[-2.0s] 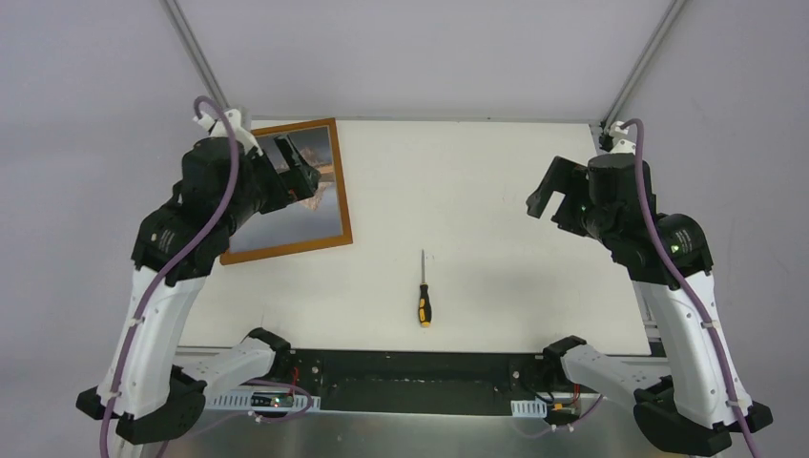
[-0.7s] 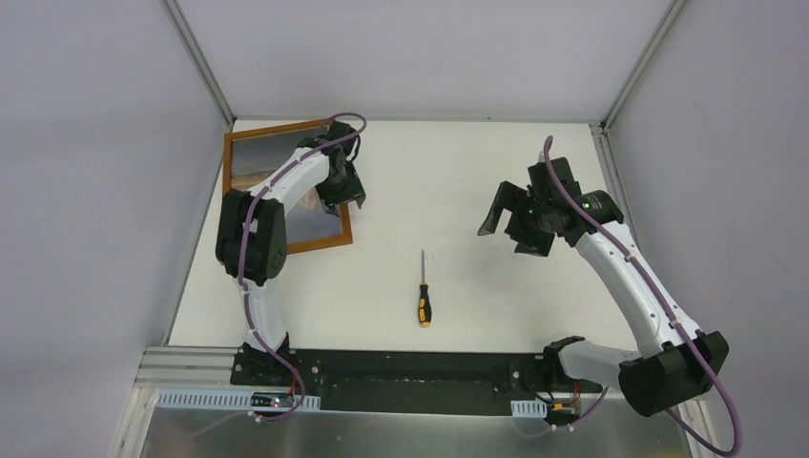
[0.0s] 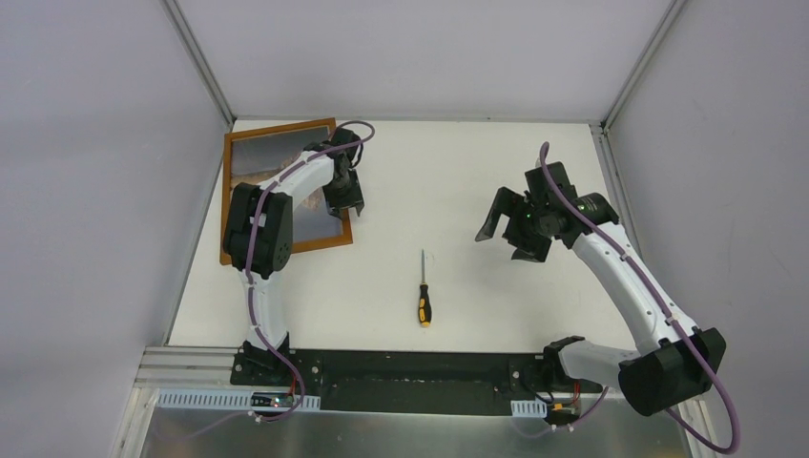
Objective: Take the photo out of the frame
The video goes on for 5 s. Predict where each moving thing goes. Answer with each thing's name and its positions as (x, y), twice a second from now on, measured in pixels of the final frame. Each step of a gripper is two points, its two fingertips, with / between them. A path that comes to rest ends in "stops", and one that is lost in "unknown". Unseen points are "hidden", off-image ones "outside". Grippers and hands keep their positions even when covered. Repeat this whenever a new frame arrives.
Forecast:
wooden picture frame: (283, 190) (283, 190) (283, 190) (283, 190) (283, 190) (284, 191) (293, 191) (306, 204) (302, 213) (306, 209) (320, 196)
robot's left gripper: (345, 217)/(358, 214) (340, 220)/(360, 216) (342, 220)/(358, 217) (339, 214)/(354, 211) (341, 221)/(353, 219) (346, 222)/(352, 221) (356, 215)/(362, 214) (362, 235)/(367, 234) (357, 245)/(363, 243) (358, 243)/(363, 241) (343, 212)/(373, 197)
robot's right gripper: (478, 238)/(512, 254) (477, 241)/(511, 258) (476, 243)/(510, 260) (475, 244)/(509, 261) (475, 246)/(509, 263) (466, 245)/(500, 261) (424, 222)/(451, 243) (380, 197)/(403, 218) (349, 202)/(370, 220) (342, 213)/(349, 219) (346, 196)/(351, 199)

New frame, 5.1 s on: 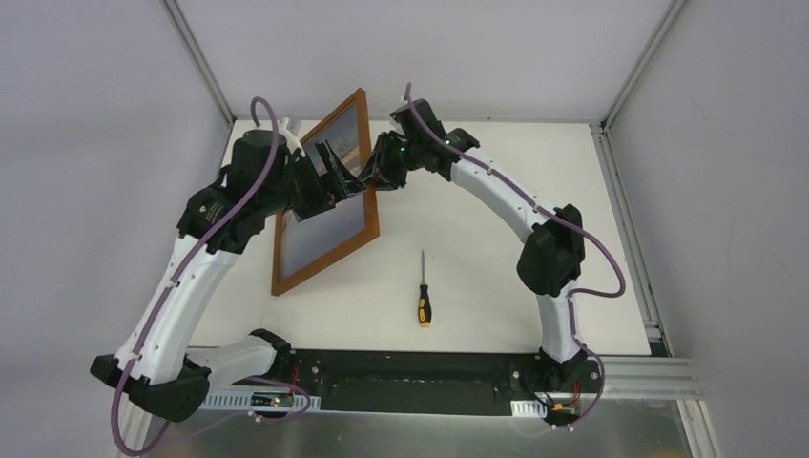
wooden picture frame: (324, 192) (396, 167) (491, 174) (561, 207) (564, 193) (541, 190) (536, 198) (528, 206) stops
robot's left gripper: (335, 201)/(365, 186) (323, 214)/(353, 200) (327, 223)/(357, 210) (334, 225)/(364, 214) (335, 227)/(365, 215) (332, 228)/(363, 217) (332, 231)/(363, 220) (331, 235)/(362, 223) (334, 235)/(366, 223) (342, 240)/(373, 227) (343, 232)/(375, 213)
robot's right gripper: (357, 183)/(362, 187) (415, 151)/(420, 156) (535, 143)/(541, 150) (587, 188)/(596, 193) (554, 166)/(563, 168) (509, 181)/(517, 180) (483, 197)/(491, 194) (444, 214)/(468, 207) (420, 266)/(456, 266) (418, 305)/(441, 303) (424, 301)/(428, 301)

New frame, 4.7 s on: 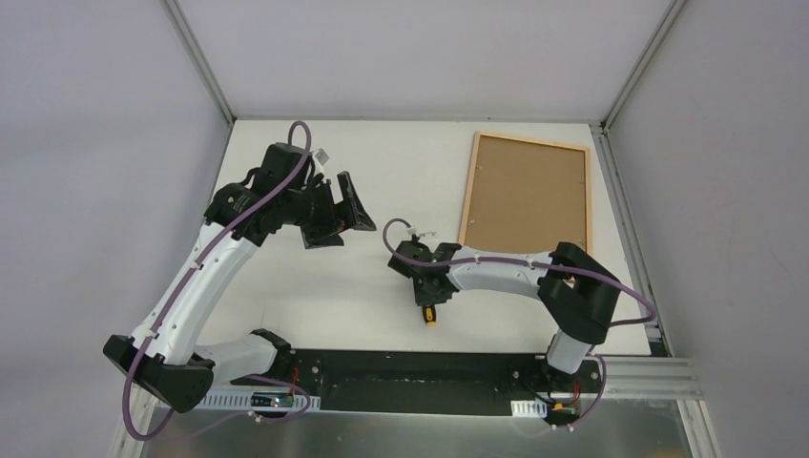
black and yellow screwdriver: (425, 292) (413, 278) (409, 259) (414, 243) (418, 229) (419, 221) (430, 219) (498, 229) (532, 232) (547, 237) (538, 239)
robot's left gripper: (344, 240)/(375, 226) (359, 225)/(384, 199) (388, 234)/(408, 204) (411, 219)/(411, 218) (408, 212)/(409, 210) (403, 206)/(404, 205) (401, 218)/(406, 193) (398, 234)/(416, 210) (445, 242)/(467, 235) (456, 244)/(468, 242) (455, 248)/(467, 247)
robot's right gripper: (426, 302)/(431, 302) (412, 287)/(417, 287) (405, 264)/(410, 264) (401, 249)/(421, 251) (416, 226)/(438, 242) (410, 215)/(424, 227) (421, 213)/(429, 219) (498, 225)/(508, 231) (513, 220)/(525, 224) (531, 235)/(543, 239) (526, 237)/(537, 241)

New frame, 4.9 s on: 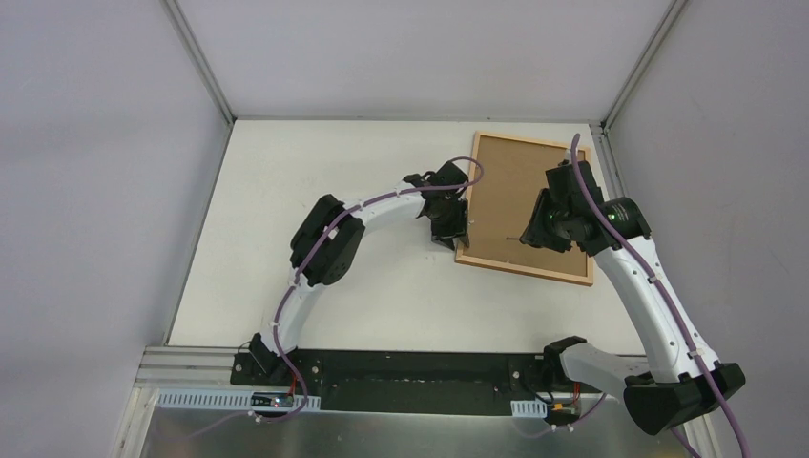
wooden picture frame: (528, 206) (499, 226) (473, 244) (468, 244) stops
black and yellow screwdriver: (541, 239) (512, 241) (474, 223) (451, 191) (440, 201) (437, 218) (436, 233) (431, 235) (425, 233) (427, 220) (458, 242)
robot's left gripper: (455, 248)/(468, 246) (436, 265)/(439, 264) (398, 300)/(401, 300) stops
robot's right gripper: (526, 236)/(538, 241) (514, 238)/(525, 242) (466, 219)/(475, 224) (442, 187)/(451, 191) (433, 203)/(442, 206) (431, 225)/(441, 228) (430, 244)/(439, 246) (423, 244)/(432, 246) (418, 246)/(427, 248) (414, 229)/(424, 231) (450, 228)/(459, 230)

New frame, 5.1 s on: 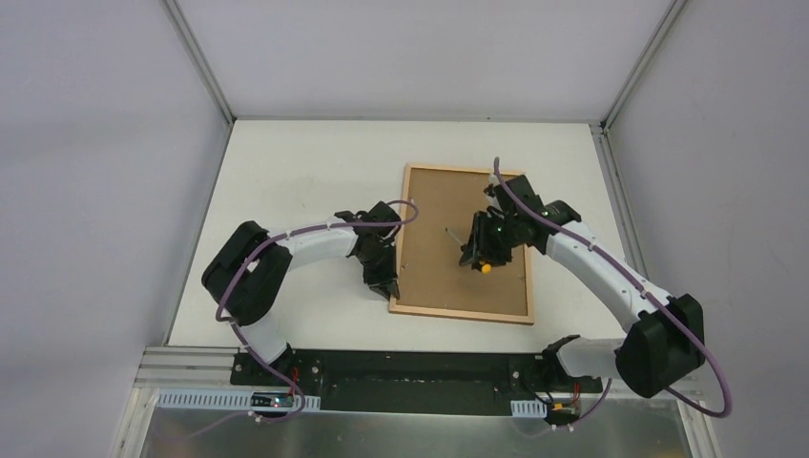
wooden picture frame: (463, 242) (443, 227) (437, 223) (438, 222) (440, 220) (458, 235) (472, 241) stops
black and yellow screwdriver: (470, 253) (479, 264) (481, 269) (480, 272) (480, 273) (455, 291) (431, 290) (424, 290) (414, 283) (426, 268) (475, 269)
robot's left gripper: (389, 296)/(392, 295) (344, 267)/(370, 256) (368, 285)/(382, 249) (380, 280)/(386, 255) (379, 278)/(382, 270) (372, 262)/(374, 260) (382, 248)/(385, 246) (385, 248)/(387, 246) (385, 251)/(388, 248) (385, 251)/(387, 249) (364, 246)/(382, 238)
robot's right gripper: (462, 262)/(471, 264) (473, 275)/(483, 277) (471, 279)/(481, 281) (473, 283)/(482, 285) (472, 285)/(481, 287) (451, 308)/(460, 306) (426, 306)/(436, 303) (417, 305)/(427, 302) (412, 300)/(422, 297) (420, 275)/(430, 273) (467, 283)/(478, 283)

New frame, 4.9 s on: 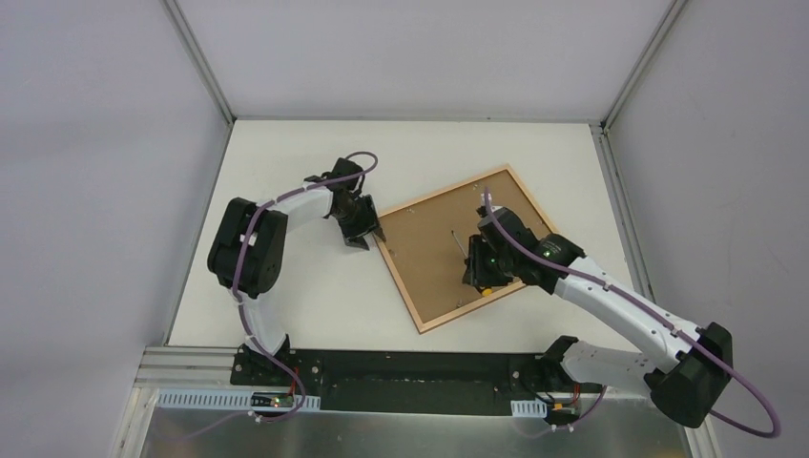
wooden picture frame: (469, 243) (469, 243) (471, 242) (466, 246) (441, 241) stops
black and yellow screwdriver: (474, 268) (479, 273) (478, 277) (472, 283) (456, 293) (433, 293) (418, 292) (413, 292) (411, 291) (404, 281) (394, 263)
robot's left gripper: (367, 246)/(382, 239) (394, 287)/(417, 280) (404, 298)/(412, 294) (378, 270)/(382, 270) (324, 232)/(349, 232) (329, 277)/(349, 248) (342, 284)/(349, 255) (347, 267)/(348, 263) stops
robot's right gripper: (465, 280)/(475, 280) (472, 287)/(483, 287) (471, 291)/(481, 290) (468, 295)/(479, 294) (455, 308)/(464, 305) (432, 312)/(442, 308) (414, 308)/(423, 304) (416, 307)/(425, 302) (415, 309)/(423, 303) (409, 305)/(417, 299) (392, 282)/(401, 276)

